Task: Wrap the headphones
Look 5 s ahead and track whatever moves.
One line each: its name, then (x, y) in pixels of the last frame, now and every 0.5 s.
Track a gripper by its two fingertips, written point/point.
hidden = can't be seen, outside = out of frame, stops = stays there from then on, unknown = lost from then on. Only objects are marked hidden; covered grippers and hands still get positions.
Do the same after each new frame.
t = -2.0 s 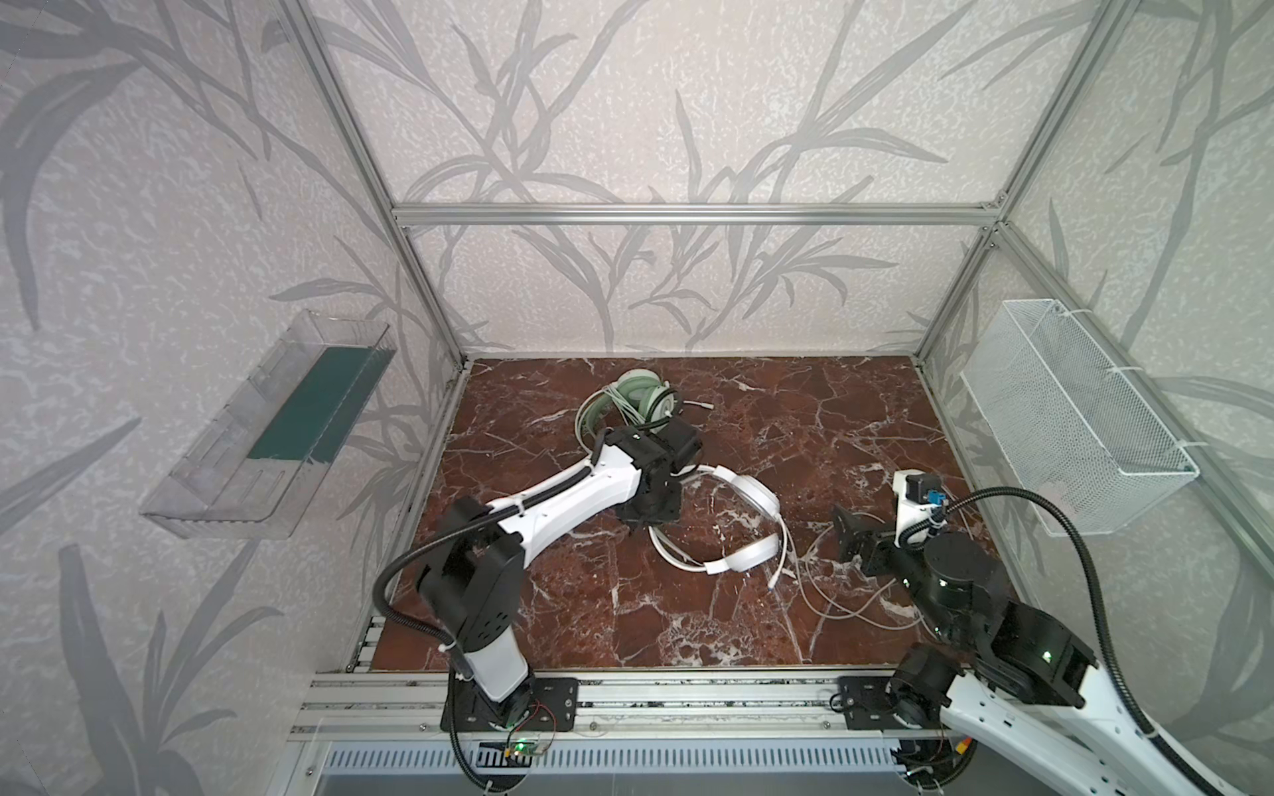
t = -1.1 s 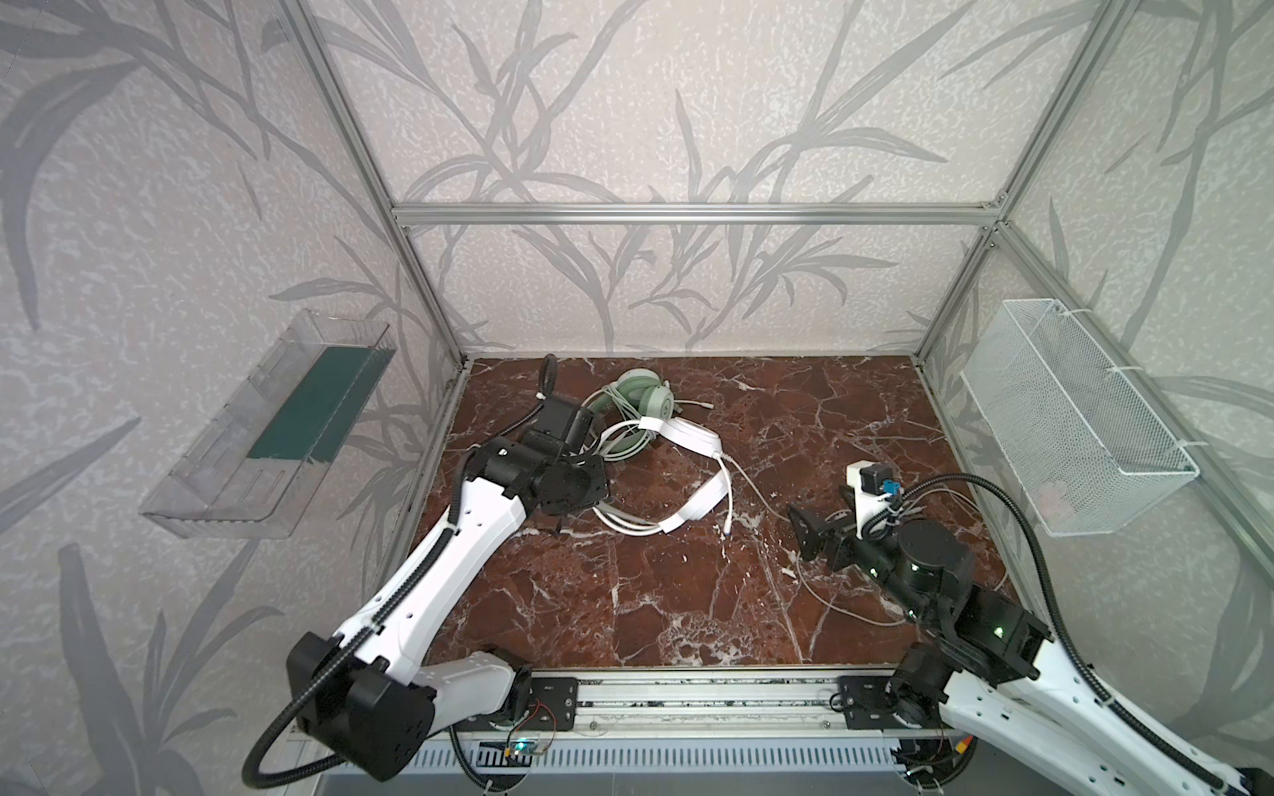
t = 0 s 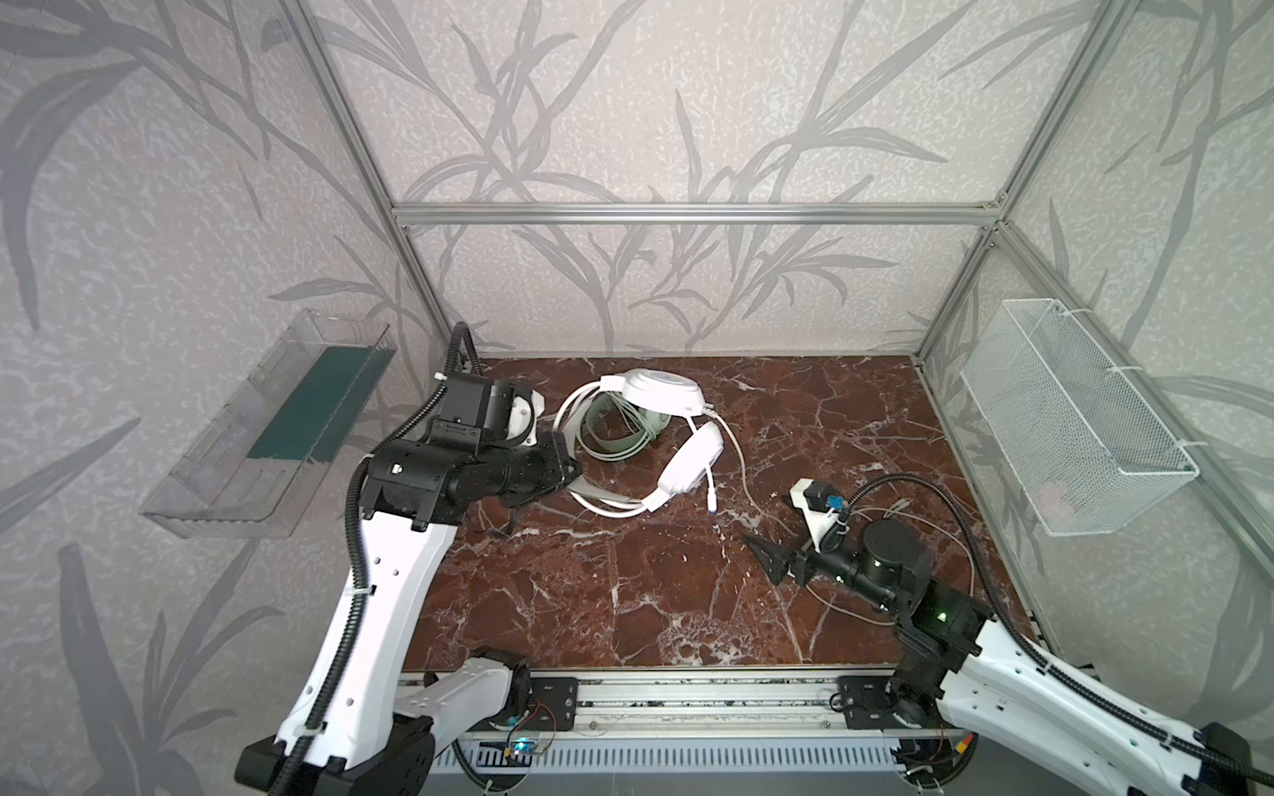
white wired headphones: (649, 440) (653, 436) (653, 436) (645, 428) (651, 424) (662, 471) (671, 517) (677, 537) (685, 557) (697, 549) (695, 545)
left gripper: (581, 474)/(571, 462) (587, 472)/(577, 460) (587, 472)/(577, 460) (577, 468)/(567, 456) (589, 466)/(579, 454) (594, 491)/(588, 479) (599, 517)/(595, 505) (607, 527)/(605, 515) (609, 543)/(607, 531) (623, 529)/(621, 517) (621, 525)/(619, 513)
right gripper: (745, 535)/(776, 583) (752, 517)/(778, 565) (762, 499)/(774, 519) (766, 511)/(776, 515) (768, 533)/(776, 531) (790, 487)/(799, 489) (798, 448)/(808, 452) (764, 472)/(772, 476) (673, 456)/(681, 460) (663, 420)/(671, 424) (689, 404)/(697, 408)

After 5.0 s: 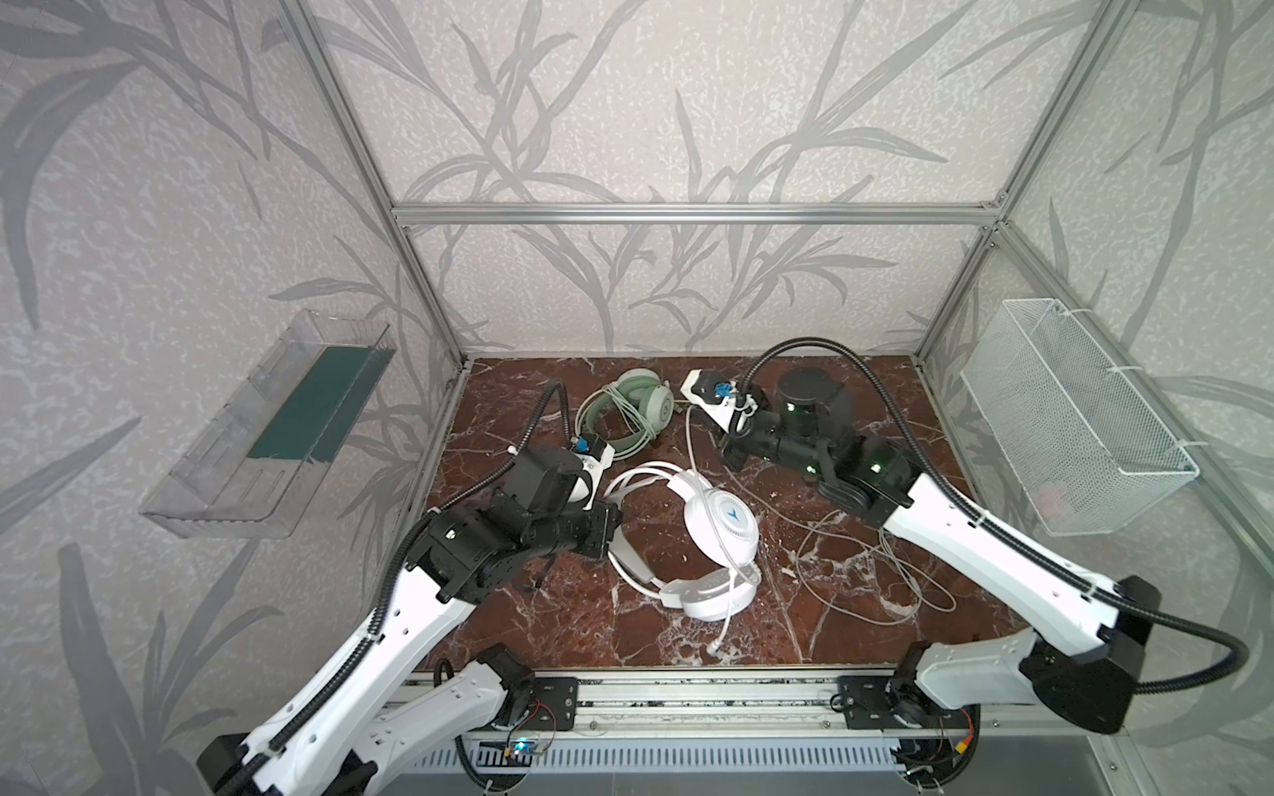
white wired headphones: (695, 545) (660, 494) (650, 463) (646, 442) (654, 439) (657, 429) (648, 426) (639, 428) (629, 442) (624, 458) (642, 503)
left gripper: (621, 525)/(619, 513) (585, 512)/(581, 500) (579, 494)/(572, 482) (586, 482)/(576, 470) (604, 482)/(594, 470) (612, 474)/(602, 462) (605, 474)/(595, 462) (592, 475)/(582, 463) (572, 477)/(564, 466) (563, 482)/(556, 472) (581, 509)/(576, 499)
right gripper: (689, 404)/(697, 408) (780, 427)/(788, 431) (760, 511)/(768, 515) (770, 499)/(778, 500) (780, 466)/(788, 464) (729, 490)/(737, 487) (691, 519)/(699, 516) (668, 546)/(676, 542) (693, 552)/(701, 548) (739, 537)/(746, 538) (729, 535)/(736, 539)

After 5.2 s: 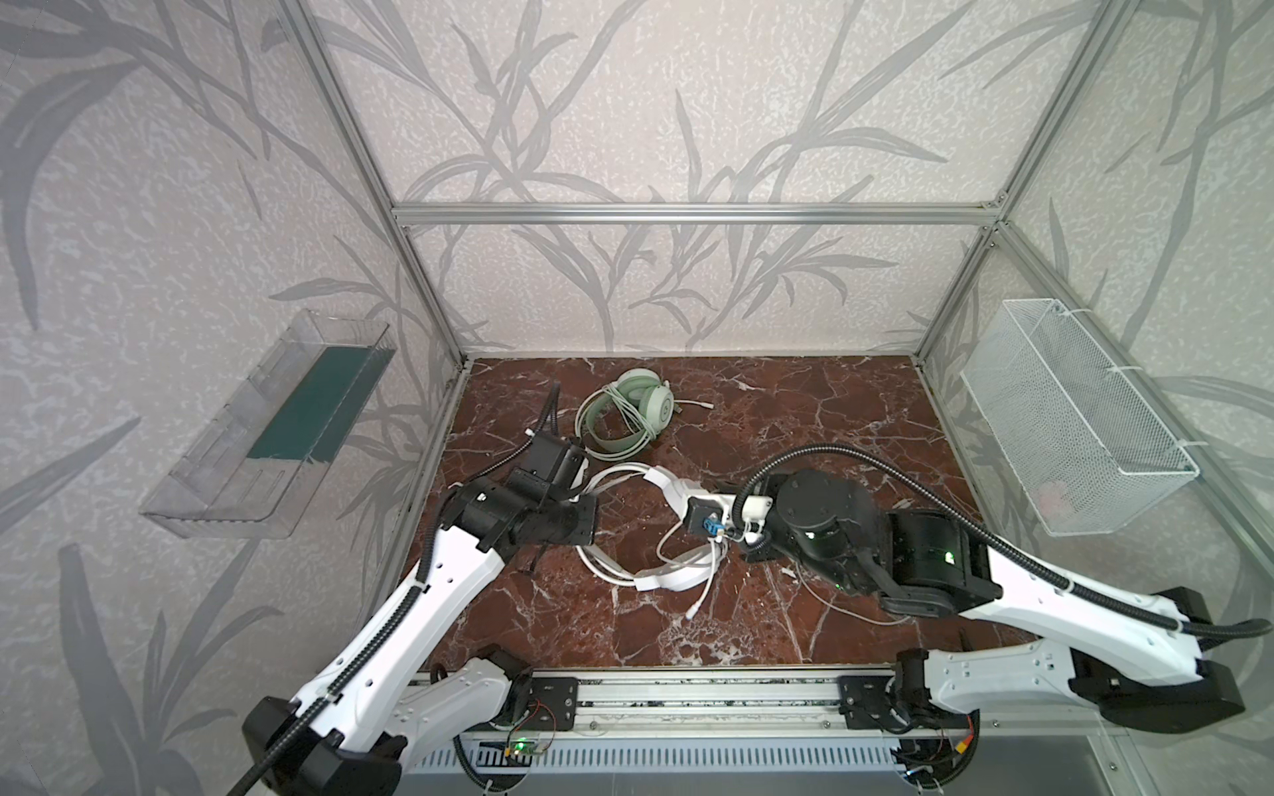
white wired headphones: (655, 529) (681, 563) (707, 547) (708, 556) (713, 560) (712, 546) (704, 523) (687, 484) (662, 432) (643, 417) (638, 441)
left gripper: (595, 525)/(591, 515) (613, 545)/(611, 533) (627, 539)/(625, 527) (627, 536)/(625, 524) (633, 523)/(630, 511) (628, 507)/(624, 496) (617, 496)/(613, 484) (600, 478)/(596, 466) (584, 454)/(579, 440) (578, 442)/(571, 431) (581, 456)/(572, 448)
right gripper: (713, 537)/(721, 541) (673, 474)/(681, 478) (673, 434)/(681, 438) (679, 414)/(687, 418) (692, 415)/(700, 419) (703, 441)/(711, 445) (717, 465)/(725, 469) (725, 505)/(734, 509) (710, 549)/(718, 555) (697, 596)/(705, 601) (709, 616)/(717, 620)

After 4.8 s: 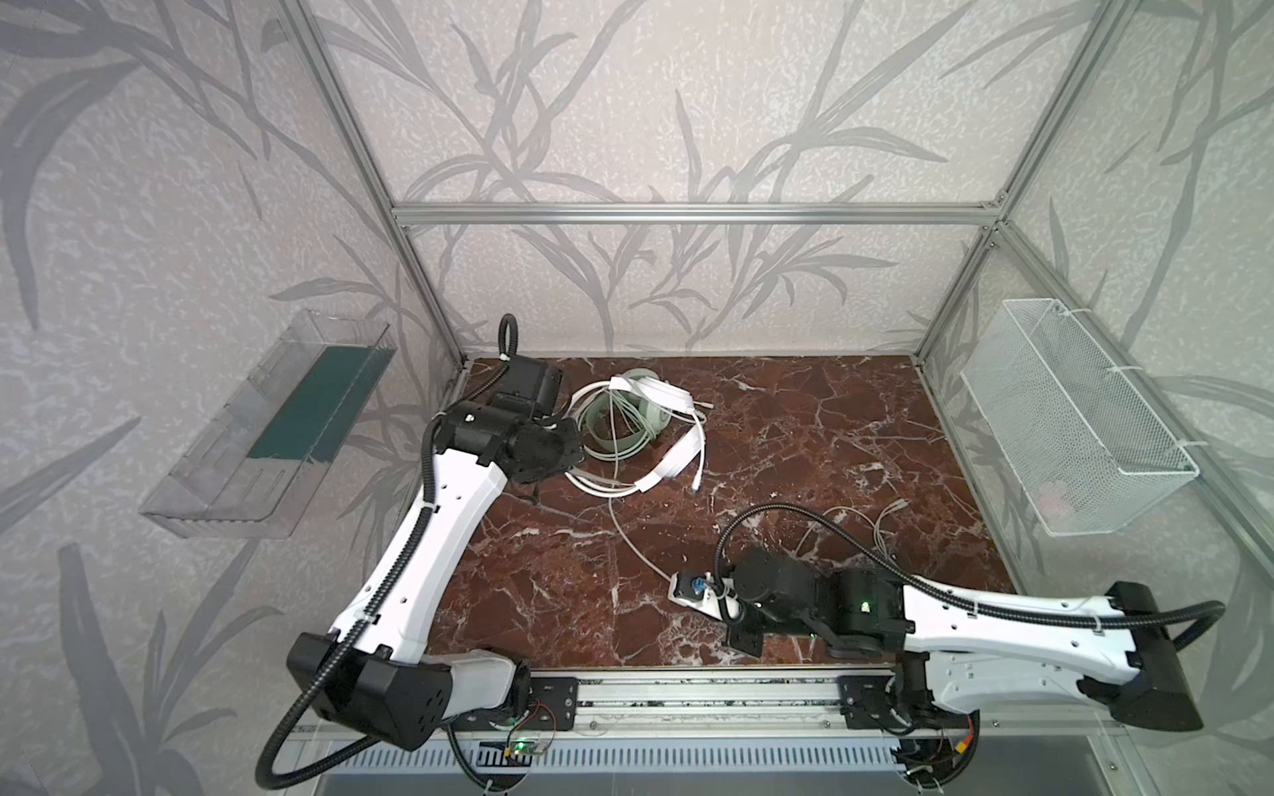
white wired headphones: (637, 434) (638, 452) (647, 478) (664, 514) (673, 531) (684, 529) (688, 521) (684, 520) (688, 508) (682, 494) (673, 482)
left gripper: (579, 452)/(571, 442) (583, 463)/(573, 457) (595, 482)/(583, 478) (610, 511)/(596, 511) (616, 525)/(602, 524) (619, 524)/(608, 521) (616, 521)/(606, 515) (609, 520)/(602, 512) (607, 507)/(603, 496) (599, 494)/(597, 482) (592, 486)/(588, 474)
right gripper: (707, 613)/(715, 617) (713, 620)/(721, 624) (713, 617)/(721, 621) (683, 562)/(691, 566) (670, 481)/(678, 485) (677, 430)/(685, 434) (675, 422)/(683, 426) (675, 430)/(683, 434) (688, 438)/(695, 442) (707, 462)/(715, 466) (727, 495)/(735, 499)

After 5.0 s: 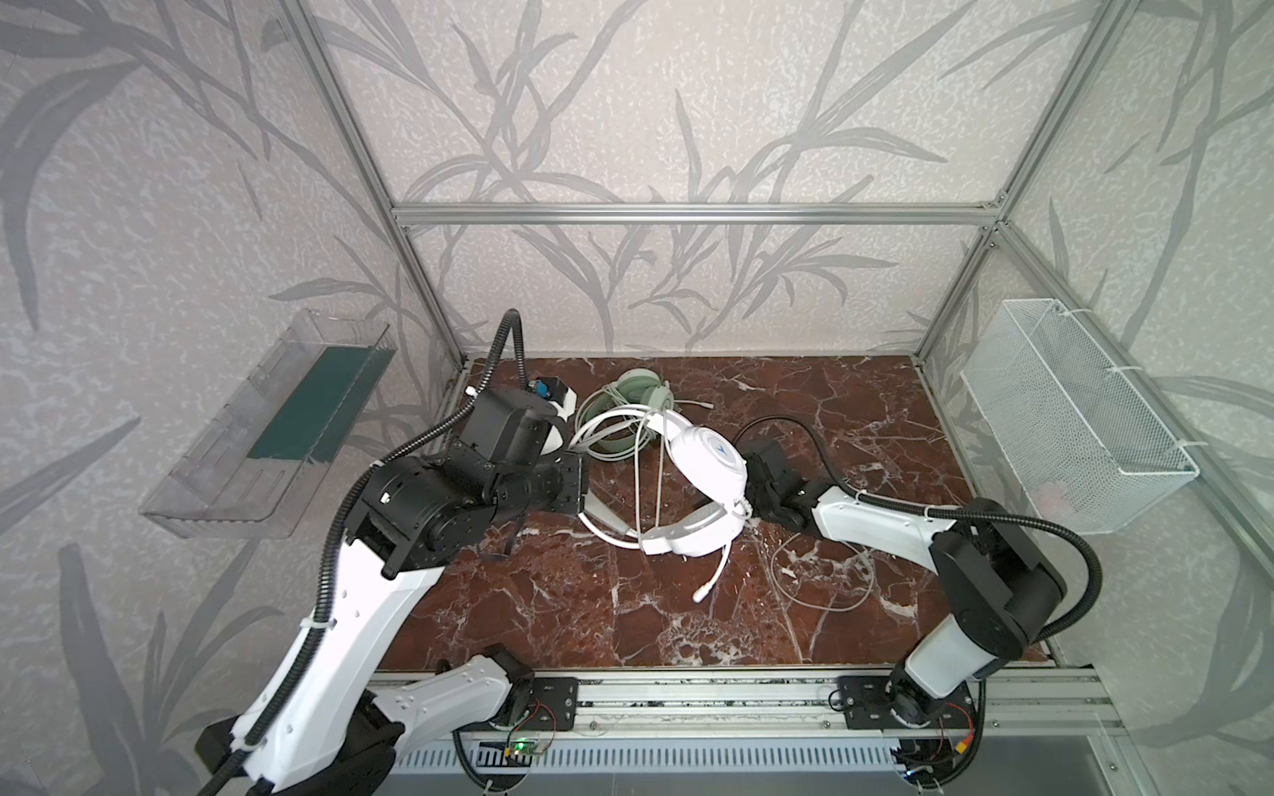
white wired headphones: (673, 482) (669, 476) (667, 470) (650, 438) (635, 408) (631, 417) (635, 441) (640, 466) (646, 480) stops
left gripper: (591, 486)/(587, 474) (588, 482)/(584, 470) (587, 480)/(583, 468) (578, 456)/(573, 444) (570, 434)/(563, 422) (574, 435)/(564, 427) (580, 452)/(569, 446) (587, 472)/(575, 467) (592, 482)/(579, 480) stops
right gripper: (729, 497)/(736, 501) (730, 520)/(738, 526) (729, 517)/(736, 523) (703, 541)/(711, 546) (678, 566)/(686, 570) (670, 602)/(678, 606) (683, 595)/(691, 599) (691, 590)/(699, 594) (663, 582)/(671, 586) (633, 573)/(641, 577) (621, 540)/(629, 544)

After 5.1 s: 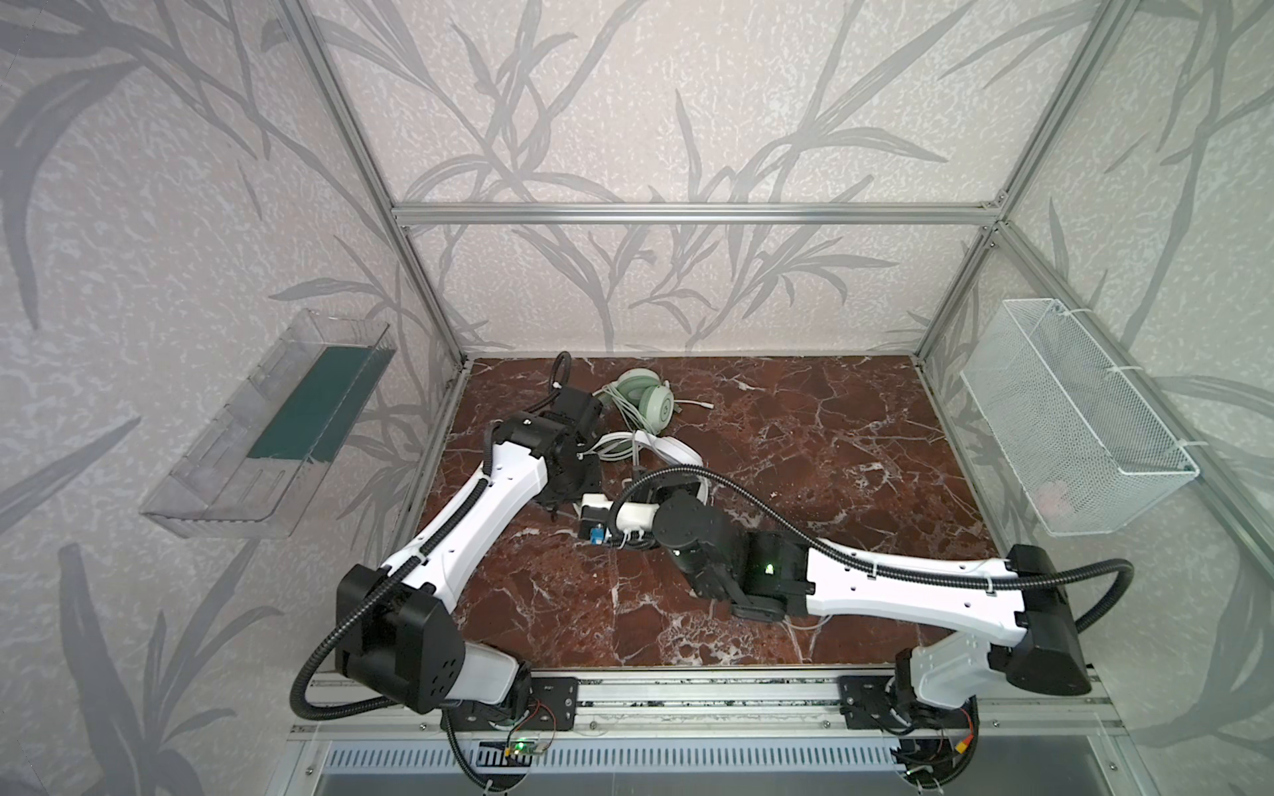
white wired headphones: (647, 482) (647, 482) (647, 482) (643, 478) (645, 479) (652, 484) (661, 490) (671, 503) (676, 500) (682, 498) (686, 506)
left gripper: (593, 484)/(579, 482) (593, 484)/(579, 482) (593, 484)/(579, 482) (589, 482)/(577, 480) (591, 482)/(579, 480) (598, 486)/(586, 484) (606, 491)/(594, 487) (615, 499)/(603, 496) stops
right gripper: (619, 535)/(627, 539) (633, 505)/(641, 509) (635, 486)/(643, 490) (645, 458)/(653, 462) (640, 481)/(648, 485) (642, 477)/(650, 481) (651, 454)/(659, 458) (649, 438)/(657, 442) (660, 413)/(667, 417) (666, 404)/(674, 408) (672, 399)/(680, 403)

